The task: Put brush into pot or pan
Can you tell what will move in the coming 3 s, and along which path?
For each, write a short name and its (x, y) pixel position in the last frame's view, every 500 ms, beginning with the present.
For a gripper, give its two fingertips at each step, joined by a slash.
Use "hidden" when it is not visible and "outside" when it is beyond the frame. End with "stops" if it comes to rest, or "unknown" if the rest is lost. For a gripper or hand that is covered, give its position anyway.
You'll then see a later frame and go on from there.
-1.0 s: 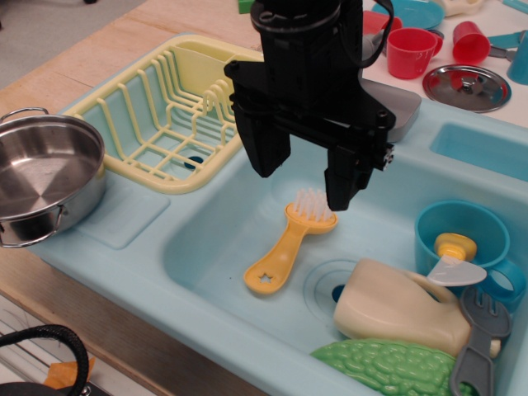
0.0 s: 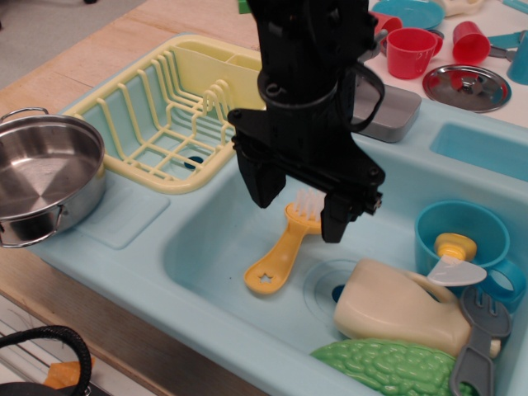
yellow dish brush: (291, 240) (293, 239) (296, 238) (308, 240) (308, 237) (304, 199) (243, 162)
black robot gripper: (263, 206)/(332, 242) (264, 223)/(329, 258) (271, 237)/(332, 270) (283, 237)/(329, 262) (290, 249)/(318, 263) (283, 215)/(313, 231) (222, 174)/(256, 190)

